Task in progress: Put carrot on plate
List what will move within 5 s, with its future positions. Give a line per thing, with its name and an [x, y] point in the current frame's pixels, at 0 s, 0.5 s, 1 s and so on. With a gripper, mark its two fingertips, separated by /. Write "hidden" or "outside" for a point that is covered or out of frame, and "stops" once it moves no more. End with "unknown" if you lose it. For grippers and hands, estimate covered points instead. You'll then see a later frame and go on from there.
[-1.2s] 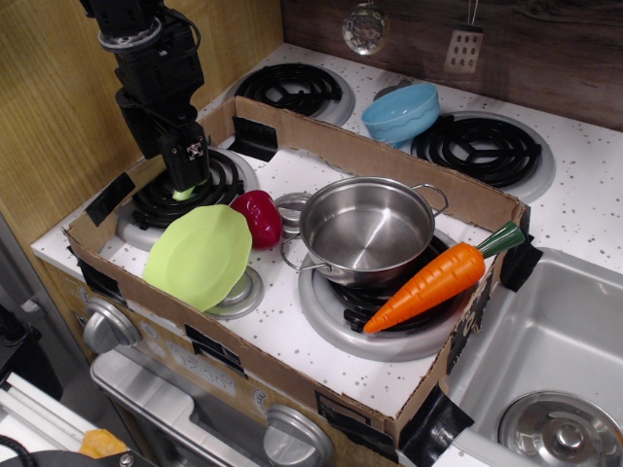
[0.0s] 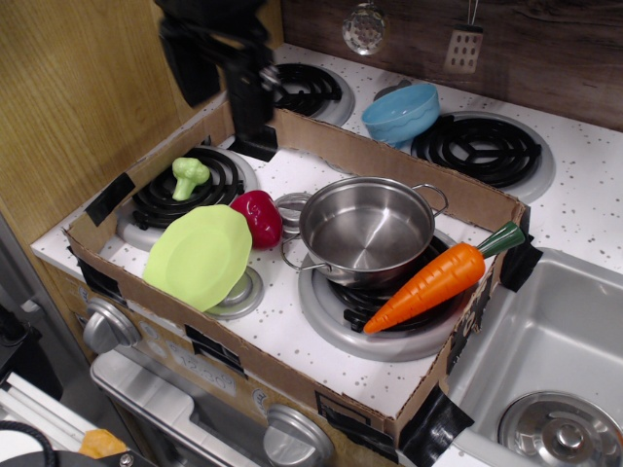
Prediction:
orange toy carrot: [440, 279] [440, 279] [440, 279] [440, 279] [440, 286] [442, 294] [454, 303] [483, 253] [305, 191] [220, 179] [216, 209]
black robot gripper: [251, 132]/[198, 101] [357, 171]/[294, 141] [462, 209]/[390, 180] [517, 243]/[447, 212] [523, 266]/[460, 234] [522, 281]/[468, 252] [502, 272]/[471, 259] [518, 219]/[475, 211] [345, 161]/[311, 153] [243, 148]/[210, 146] [221, 177]/[189, 182]

